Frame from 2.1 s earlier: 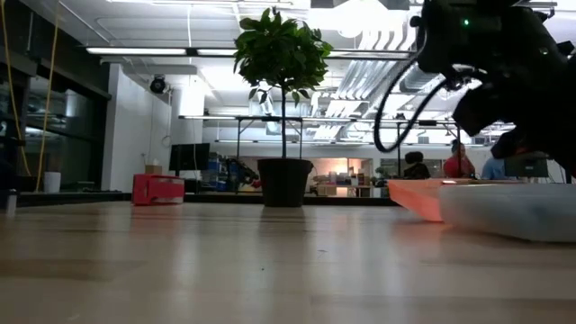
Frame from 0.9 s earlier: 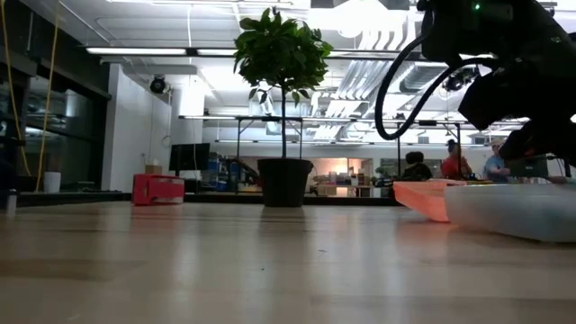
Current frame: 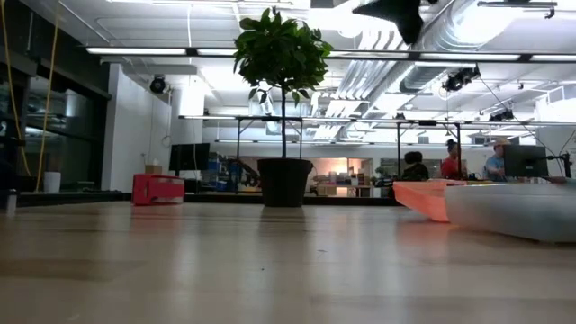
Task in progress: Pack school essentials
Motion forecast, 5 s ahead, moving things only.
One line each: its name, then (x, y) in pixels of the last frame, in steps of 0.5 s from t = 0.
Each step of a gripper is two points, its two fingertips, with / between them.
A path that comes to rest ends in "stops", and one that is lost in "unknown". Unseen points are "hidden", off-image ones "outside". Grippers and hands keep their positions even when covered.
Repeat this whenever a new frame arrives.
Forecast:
robot's right gripper: outside/(355, 12) outside outside/(357, 3) outside outside outside outside outside outside outside outside

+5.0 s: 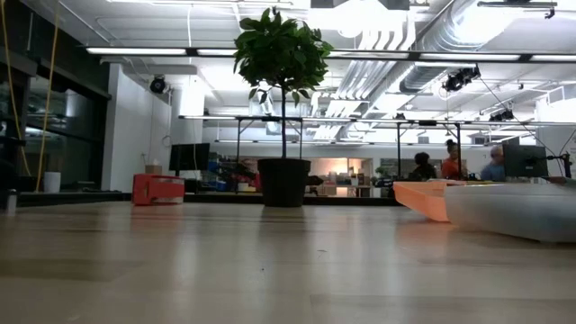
pink pen: hidden hidden hidden hidden hidden (389, 46) (344, 21) (314, 2) (427, 53) (557, 135) (567, 167)
robot's right gripper: outside outside outside outside outside (340, 47)/(340, 47) outside outside (394, 44)/(394, 44) outside outside

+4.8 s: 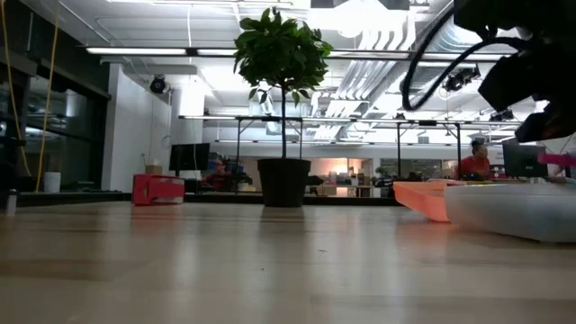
pink pen: (567, 161) (567, 173) hidden hidden hidden hidden hidden hidden hidden hidden hidden
robot's right gripper: outside outside outside (551, 39)/(518, 86) outside outside outside outside outside outside outside

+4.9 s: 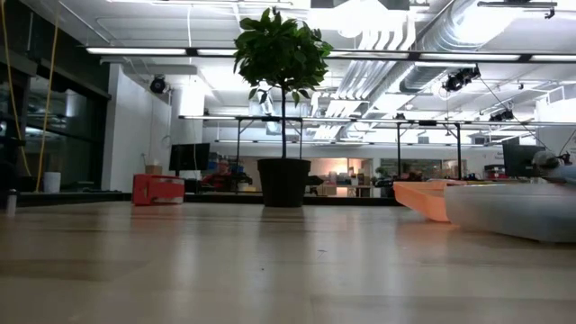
red pen: hidden hidden hidden (417, 25) (319, 12) (375, 25) (473, 63) (531, 126) (563, 170) hidden hidden
robot's right gripper: outside outside outside (391, 63)/(391, 63) outside outside (455, 64)/(455, 64) outside outside outside (505, 71)/(479, 92)

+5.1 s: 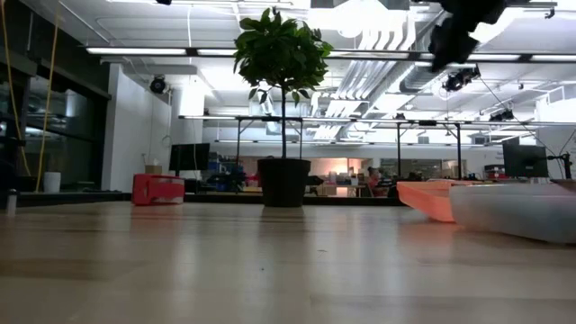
translucent pencil case with orange lid: (508, 210) (508, 210) (508, 210) (508, 210) (507, 210) (506, 210) (499, 206) (474, 192) (455, 173) (447, 168) (447, 171)
pink pen: hidden hidden hidden hidden hidden hidden hidden (450, 195) (441, 193) stops
red pen: hidden hidden hidden hidden hidden hidden hidden (508, 216) (492, 213) (484, 211) (491, 213)
robot's left gripper: outside outside outside outside outside outside outside outside outside outside (294, 122)/(301, 108)
robot's right gripper: (450, 55)/(439, 75) outside (364, 25)/(367, 44) (464, 161)/(456, 162) (453, 186)/(446, 184) (453, 194)/(447, 192) (440, 178)/(439, 178) (430, 134)/(430, 134) (427, 112)/(427, 112) (421, 105)/(421, 105) (414, 110)/(414, 110)

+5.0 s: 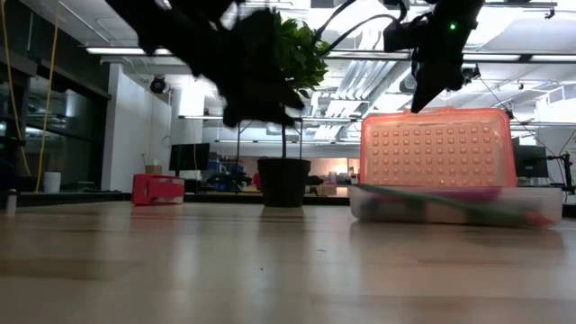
translucent pencil case with orange lid: (447, 171) (445, 171) (441, 169) (433, 171) (439, 191) (439, 193) (439, 193) (433, 195) (447, 195) (451, 195) (467, 195)
pink pen: (437, 195) (435, 195) (430, 194) (423, 193) (423, 193) (423, 193) (423, 193) (417, 193) (429, 193) (432, 193) (447, 194)
red pen: (491, 213) (489, 213) (484, 212) (472, 212) (472, 212) (472, 212) (472, 212) (466, 212) (480, 212) (483, 212) (500, 213)
robot's left gripper: (294, 122)/(301, 108) (365, 199)/(366, 198) (367, 190)/(367, 190) (367, 190)/(367, 190) (366, 192)/(366, 192) (330, 193)/(330, 193) (264, 12)/(264, 12) outside outside outside outside
robot's right gripper: (414, 110)/(414, 110) (413, 110)/(413, 110) (407, 110)/(407, 110) (402, 100)/(402, 100) (405, 90)/(405, 90) (424, 94)/(424, 94) (387, 137)/(387, 137) (395, 177)/(395, 177) (398, 144)/(398, 144) (372, 162)/(372, 162) (365, 170)/(365, 170)

